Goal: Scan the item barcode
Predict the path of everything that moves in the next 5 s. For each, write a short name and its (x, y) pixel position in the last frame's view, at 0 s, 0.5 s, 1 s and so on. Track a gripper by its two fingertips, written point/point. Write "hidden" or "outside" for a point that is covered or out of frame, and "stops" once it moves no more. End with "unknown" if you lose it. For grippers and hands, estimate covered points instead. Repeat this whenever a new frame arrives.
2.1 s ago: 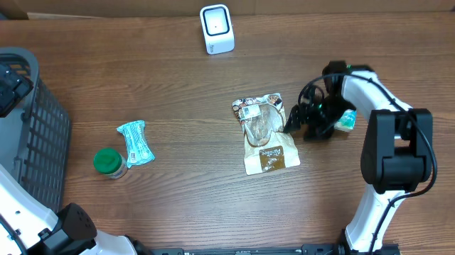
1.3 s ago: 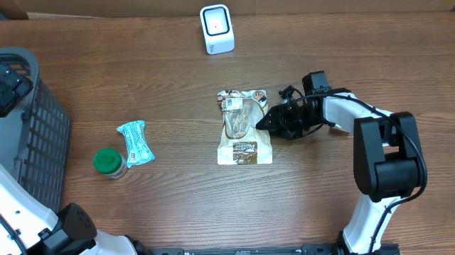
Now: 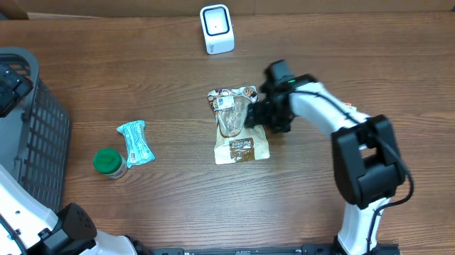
beige and brown snack pouch: (238, 125) (235, 130) (240, 131) (245, 132) (248, 132) (243, 129) (238, 126) (239, 125) (239, 125) (211, 121) (198, 122)
robot's right gripper: (244, 128)/(267, 130) (230, 130)/(258, 128) (224, 142)/(255, 139) (235, 141)/(258, 138) (244, 142)/(252, 140) (241, 129)/(241, 129) (231, 133)/(247, 124) (248, 111)/(276, 108) (257, 123)/(278, 131) (229, 124)/(244, 129) (233, 131)/(233, 131)

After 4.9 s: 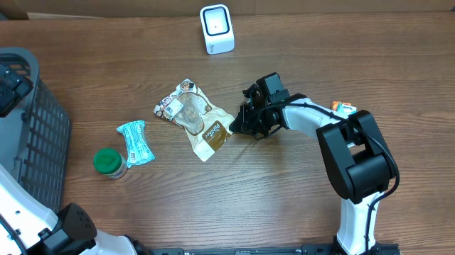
beige and brown snack pouch: (196, 119) (210, 132) (210, 132) (209, 132) (205, 133) (205, 135) (226, 129) (231, 129) (233, 134) stops
robot's right gripper: (231, 129)/(231, 129) (239, 152)/(246, 154) (243, 133)/(264, 134) (229, 137)/(246, 137) (217, 139)/(227, 139) (225, 141)/(225, 141) (250, 126)/(250, 126) (251, 129)/(251, 129) (254, 121)/(254, 121) stops

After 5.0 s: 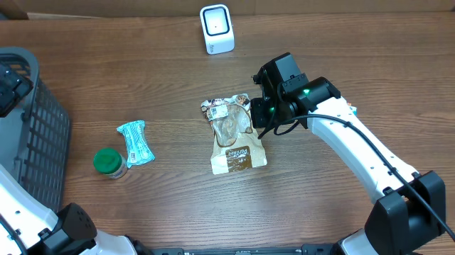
beige and brown snack pouch: (233, 134) (233, 134) (233, 134) (233, 134) (233, 134) (233, 134) (233, 134) (240, 135) stops
robot's left gripper: outside/(27, 88) outside/(27, 88) outside/(17, 84) (101, 79)/(101, 79) (197, 100)/(198, 100) (212, 116)/(212, 116) (212, 111)/(212, 111) (212, 111)/(212, 111) stops
robot's right gripper: (253, 119)/(253, 119) (253, 120)/(253, 120) (248, 116)/(256, 116) (260, 115)/(276, 117) (262, 121)/(279, 123) (263, 123)/(280, 125) (263, 123)/(280, 126) (264, 124)/(280, 126) (262, 120)/(279, 121) (254, 129)/(269, 131) (231, 129)/(240, 130)

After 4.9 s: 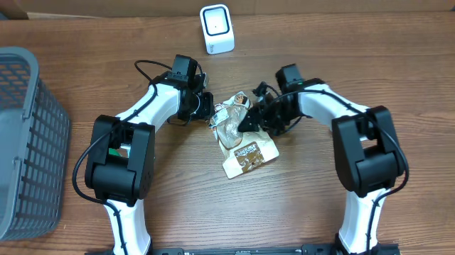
beige and brown snack pouch: (242, 135) (238, 137) (235, 139) (234, 140) (230, 145) (234, 144) (239, 124) (240, 119) (240, 119) (244, 115) (246, 114)
robot's left gripper: (209, 114)/(209, 114) (208, 114)/(208, 114) (209, 114)/(209, 114) (209, 114)/(209, 114) (208, 115)/(208, 115) (185, 120)/(190, 119) (140, 104)/(148, 100) (120, 88)/(128, 84) (80, 100)/(89, 95) (91, 148)/(98, 144) (83, 162)/(89, 157)
robot's right gripper: (238, 130)/(248, 131) (226, 130)/(230, 131) (234, 130)/(243, 134) (230, 134)/(239, 136) (230, 144)/(234, 144) (236, 145)/(236, 145) (241, 118)/(242, 118) (242, 119)/(242, 119) (242, 119)/(242, 119) (246, 116)/(246, 116) (248, 115)/(248, 115)

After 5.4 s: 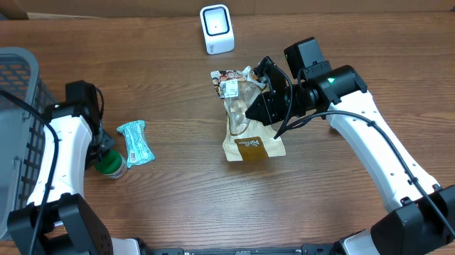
green-lidded jar: (110, 163) (119, 156) (127, 150) (132, 148) (131, 149) (132, 148) (137, 146) (156, 141) (180, 138) (198, 135) (198, 135)
teal wrapped packet: (136, 143) (141, 140) (147, 136) (150, 132) (149, 132) (149, 132) (150, 131) (151, 125) hidden (156, 124) (165, 129)
robot's left gripper: (88, 165)/(93, 160) (105, 155)/(110, 150) (127, 140)/(132, 136) (157, 131)/(163, 128) (115, 135)/(122, 131) (106, 155)/(107, 154) (122, 156)/(122, 156) (140, 147)/(140, 147) (170, 137)/(171, 137) (166, 130)/(168, 129) (134, 112)/(138, 111)

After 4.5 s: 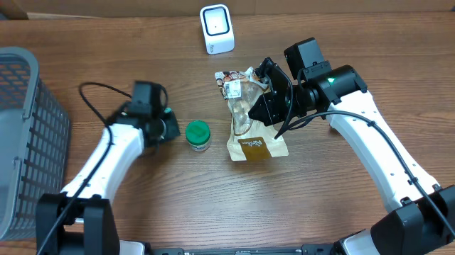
beige and brown snack pouch: (250, 114) (251, 115) (251, 115) (258, 114) (261, 99) (256, 46) (251, 6) (248, 13) (242, 18) (244, 25) (301, 45)
teal wrapped packet: (156, 124) (165, 129) (173, 135) (176, 137) stops
robot's left gripper: (166, 130)/(168, 129) (134, 112)/(138, 111) (163, 125)/(165, 125) (142, 110)/(148, 108) (86, 87)/(123, 72) (68, 83)/(107, 68) stops
robot's right gripper: (252, 116)/(252, 115) (252, 116)/(252, 116) (252, 117)/(252, 117) (262, 114)/(262, 114) (262, 113)/(262, 113) (266, 43)/(266, 43) outside (246, 16)/(246, 16) (243, 18)/(243, 18) (242, 33)/(242, 33) (293, 42)/(294, 42)

